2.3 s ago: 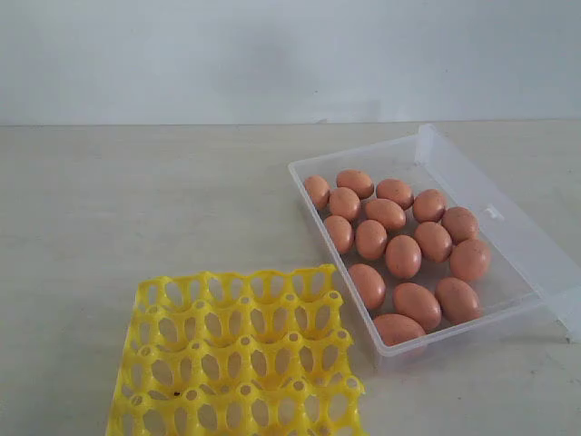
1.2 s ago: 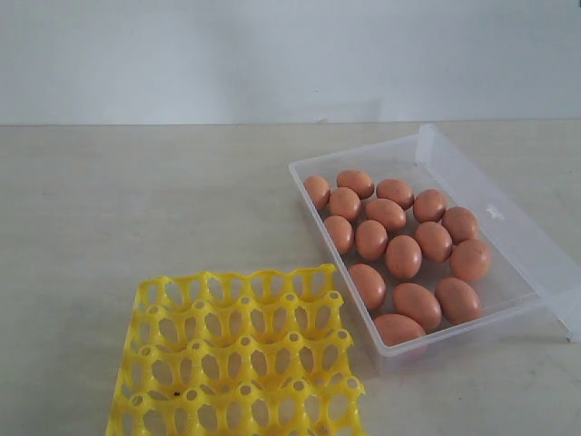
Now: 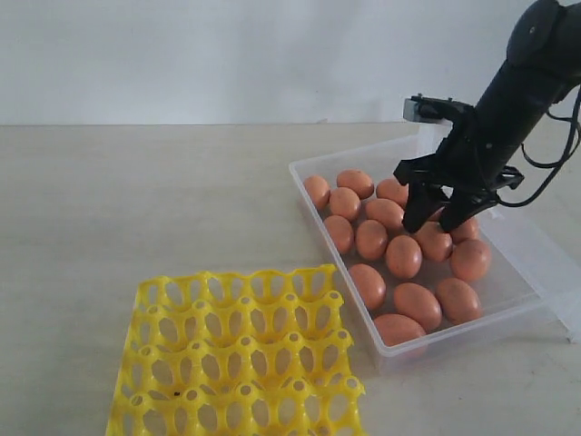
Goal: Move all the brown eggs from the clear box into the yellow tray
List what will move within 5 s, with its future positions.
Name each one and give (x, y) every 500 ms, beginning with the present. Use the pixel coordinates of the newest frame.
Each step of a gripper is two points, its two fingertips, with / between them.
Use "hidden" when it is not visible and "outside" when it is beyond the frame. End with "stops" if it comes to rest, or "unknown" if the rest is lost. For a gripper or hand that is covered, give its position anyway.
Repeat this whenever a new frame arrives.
brown egg: (434, 241) (428, 247) (422, 248) (415, 143) (216, 171) (115, 186) (87, 118) (85, 117) (152, 251) (156, 258) (164, 265)
brown egg: (403, 256) (395, 268) (396, 270) (394, 269) (393, 268) hidden hidden (393, 268) stops
brown egg: (459, 225) (473, 227) (461, 226) (458, 226) hidden hidden hidden (468, 245) stops
brown egg: (469, 260) (470, 263) (468, 258) (464, 255) (466, 256) hidden hidden (472, 275) stops
robot's right gripper: (408, 226)/(441, 226) (403, 253)/(436, 253) (397, 253)/(423, 255) (399, 128)/(430, 129) (183, 192)/(214, 158) (86, 231)/(129, 190) outside (57, 90)/(88, 101) (145, 295)/(163, 268) (138, 261)/(157, 239) (161, 299)/(176, 274)

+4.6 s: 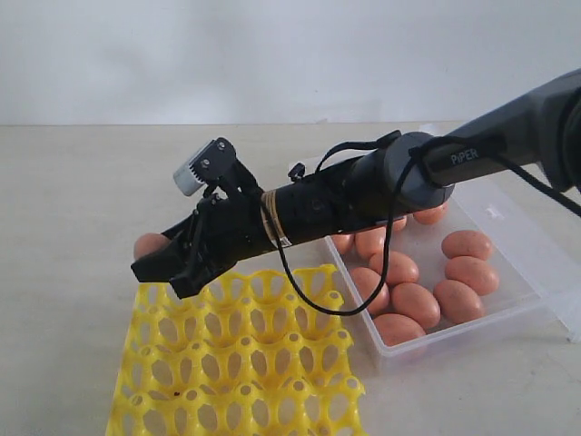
brown egg: (154, 255) (167, 267) (178, 282) (180, 287) stops
yellow egg tray: (236, 358) (229, 362) (223, 365) stops
robot's right gripper: (139, 270)/(158, 247) (164, 294)/(181, 269) (163, 296)/(181, 268) (156, 281)/(175, 251) (135, 128)/(143, 124) (295, 14)/(295, 14) (513, 75)/(514, 75) (385, 196)/(385, 196) (375, 230)/(388, 208) (374, 252)/(387, 235) (381, 279)/(393, 261)

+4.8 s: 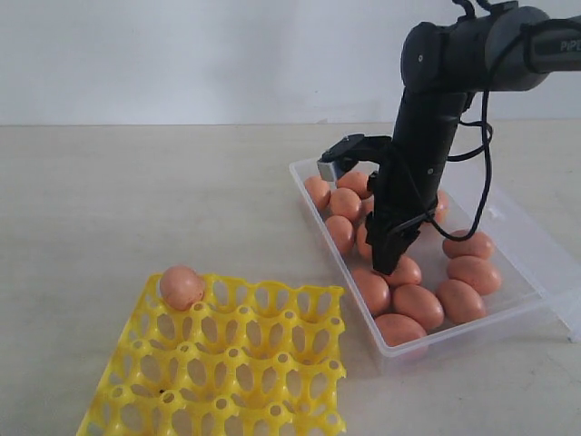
brown egg: (397, 271) (388, 244) (379, 217) (335, 203) (239, 208) (196, 298) (215, 284) (222, 273) (216, 284) (216, 296) (219, 298)
brown egg: (431, 206) (426, 206) (421, 205) (418, 206) (415, 207) hidden hidden hidden hidden hidden hidden
brown egg: hidden hidden hidden (398, 185) hidden (384, 183) stops
robot's right gripper: (380, 270)/(392, 253) (380, 278)/(392, 262) (356, 223)/(378, 214) (367, 221)/(392, 211) (244, 189)/(262, 177) (191, 307)/(205, 279) (203, 263)/(219, 239) (216, 275)/(232, 252) (208, 284)/(224, 261) (210, 297)/(225, 273) (212, 301)/(226, 277)

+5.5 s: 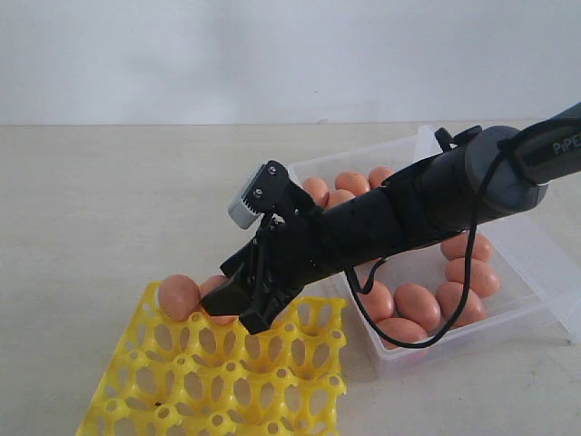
brown egg: (371, 241) (371, 241) (371, 241) (371, 241) (371, 241) (371, 241) (371, 241) (374, 240) (376, 174) hidden hidden
robot's right gripper: (208, 305)/(226, 273) (189, 257)/(192, 253) (297, 255)/(297, 254) (426, 184)/(426, 184) (363, 188)/(382, 179) (356, 219)/(390, 211) (351, 241)/(384, 234) (355, 245)/(381, 238) (350, 167)/(380, 162) (363, 195)/(398, 184) (214, 229)/(246, 218)

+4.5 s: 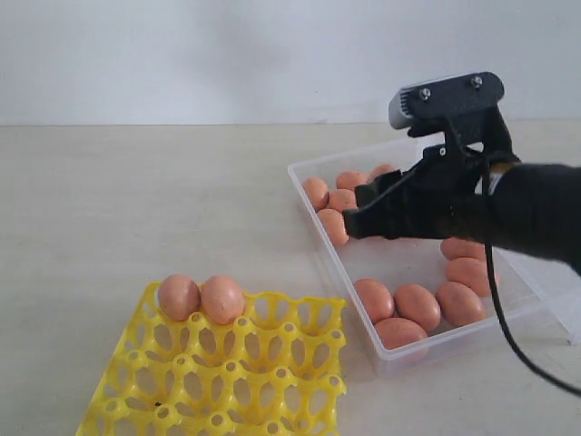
brown egg: hidden hidden (242, 263) (252, 283) (263, 298) (267, 300) (268, 304) stops
robot's right gripper: (363, 195)/(398, 184) (214, 229)/(246, 218) (222, 267)/(246, 254) (244, 271)/(267, 254) (243, 311)/(263, 290) (255, 309)/(274, 286) (252, 288)/(278, 257) (444, 111)/(478, 96) (400, 209)/(416, 201) (410, 207)/(448, 186) (418, 230)/(441, 209)

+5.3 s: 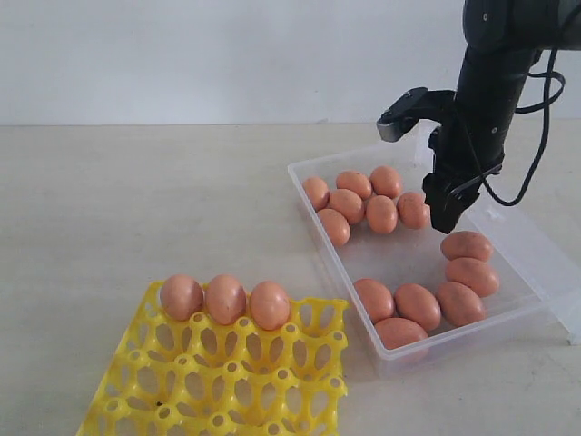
brown egg: (467, 247) (467, 247) (465, 246) (450, 239) (436, 232) (419, 223) (395, 203) (340, 219) (322, 271) (326, 297) (319, 300)
robot's right gripper: (440, 228)/(458, 202) (440, 249)/(457, 224) (439, 261)/(459, 236) (450, 255)/(468, 237) (444, 249)/(465, 232) (399, 218)/(425, 209) (360, 156)/(388, 154) (319, 222)/(339, 215) (305, 265)/(319, 248) (312, 294)/(326, 276) (301, 293)/(316, 276)

